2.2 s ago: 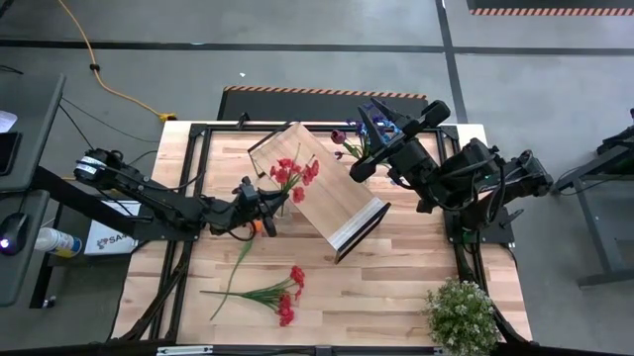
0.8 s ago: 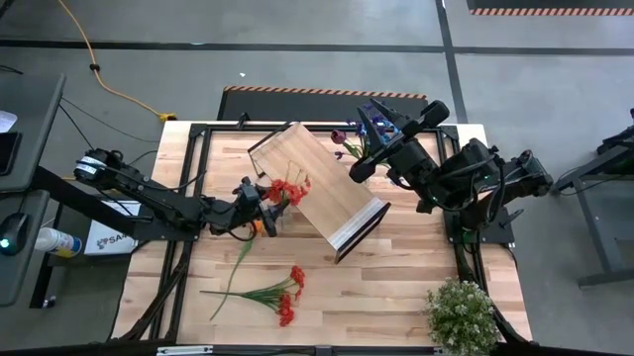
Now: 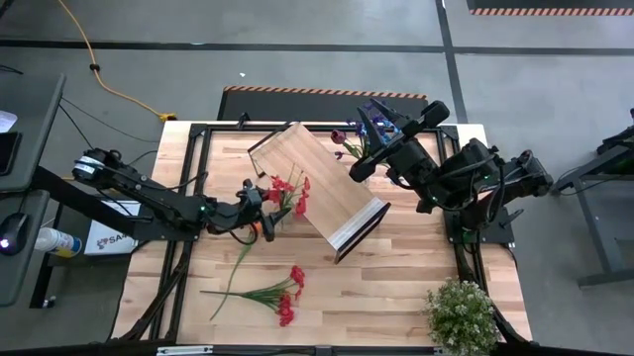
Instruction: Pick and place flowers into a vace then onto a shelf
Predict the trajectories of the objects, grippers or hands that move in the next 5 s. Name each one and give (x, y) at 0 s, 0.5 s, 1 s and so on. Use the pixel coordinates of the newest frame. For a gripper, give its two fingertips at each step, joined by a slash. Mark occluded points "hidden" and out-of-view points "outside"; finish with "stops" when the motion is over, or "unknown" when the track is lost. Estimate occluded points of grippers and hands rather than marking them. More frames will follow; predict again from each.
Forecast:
robot's left gripper: (282, 192)/(290, 209) (267, 191)/(276, 207) (262, 194)/(265, 210) (249, 209)/(241, 224) (242, 233)/(236, 242) (226, 238)/(228, 243) (222, 244)/(231, 251) (225, 246)/(236, 253) (227, 243)/(239, 252) (232, 247)/(245, 256) (231, 253)/(246, 262)

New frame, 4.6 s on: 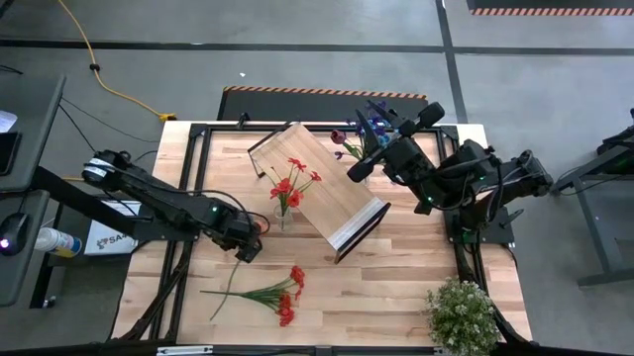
orange tulip: (238, 263) (238, 263) (238, 263) (238, 263) (234, 260) (237, 251) (240, 241) (242, 230) (238, 211) (243, 192) (246, 179)
robot's left gripper: (231, 248)/(246, 257) (232, 255)/(246, 264) (229, 256)/(244, 265) (230, 256)/(242, 262) (233, 258)/(235, 259) (241, 253)/(243, 254) (249, 234)/(250, 235) (241, 225)/(243, 225) (239, 211)/(241, 211) (245, 196)/(247, 197) (251, 185)/(253, 186)

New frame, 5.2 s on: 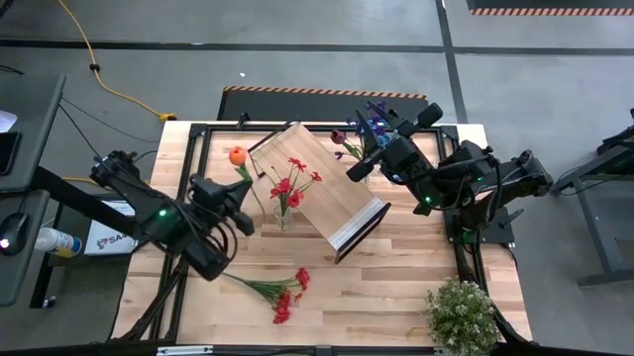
orange tulip: (246, 176) (244, 182) (245, 183) (247, 179) (248, 175) (252, 176) (257, 179) (263, 186) (266, 190) stops
robot's left gripper: (250, 180)/(252, 181) (249, 184)/(250, 186) (249, 187)/(251, 188) (250, 179)/(252, 181) (252, 175)/(254, 176) (254, 174)/(256, 175) (260, 180)/(262, 181) (265, 186)/(267, 187) (267, 190)/(270, 192) stops

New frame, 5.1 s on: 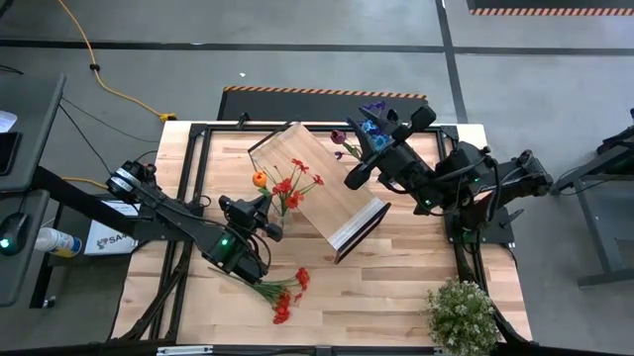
orange tulip: (268, 194) (271, 196) (276, 202) stops
robot's left gripper: (267, 193)/(272, 196) (267, 193)/(274, 197) (263, 193)/(279, 202) (260, 201)/(277, 211) (253, 222)/(268, 234) (243, 258)/(255, 272) (236, 275)/(243, 293) (240, 276)/(240, 296) (244, 274)/(243, 294) (244, 279)/(243, 297) (245, 289)/(245, 296)
robot's right gripper: (350, 117)/(358, 109) (350, 117)/(358, 109) (350, 117)/(358, 109) (354, 114)/(362, 106) (355, 113)/(364, 105) (355, 113)/(364, 106) (352, 118)/(360, 110) (349, 124)/(356, 116) (349, 134)/(356, 126) (350, 141)/(357, 133) (350, 142)/(357, 133)

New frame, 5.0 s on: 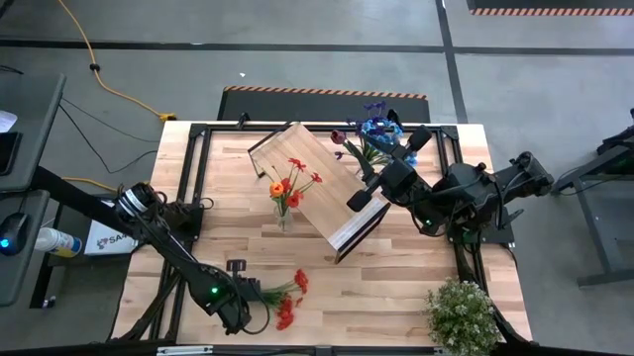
large red flower bunch: (271, 296) (270, 287) (280, 292) (287, 246) (279, 222) (271, 197) (267, 182) (267, 183) (264, 176) (254, 160) (245, 143)
robot's left gripper: (245, 289)/(245, 296) (245, 292)/(245, 294) (255, 300)/(255, 302) (273, 263)/(274, 266) (270, 219)/(272, 222) (274, 205)/(277, 207) (274, 205)/(277, 207) (275, 205)/(277, 207) (275, 205)/(277, 207) (272, 202)/(275, 204) (261, 177)/(263, 179)
robot's right gripper: (350, 142)/(357, 133) (350, 142)/(357, 133) (350, 142)/(357, 133) (352, 142)/(359, 134) (358, 139)/(365, 131) (378, 124)/(386, 116) stops

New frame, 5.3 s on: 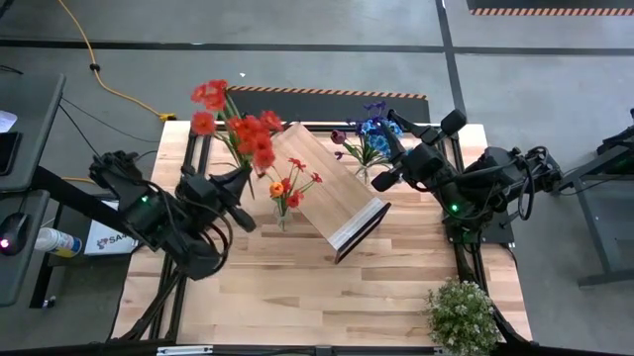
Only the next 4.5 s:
large red flower bunch: (239, 133) (217, 106) (236, 69) (254, 83) (227, 131) (210, 159) (215, 159) (225, 159) (238, 164) (244, 162)
robot's left gripper: (249, 165)/(252, 166) (233, 147)/(236, 149) (246, 116)/(248, 118) (272, 117)/(273, 119) (266, 169)/(268, 172) (241, 179)/(242, 181) (241, 184)/(242, 186) (249, 184)/(250, 186) (258, 192)/(259, 194) (264, 186)/(265, 187)

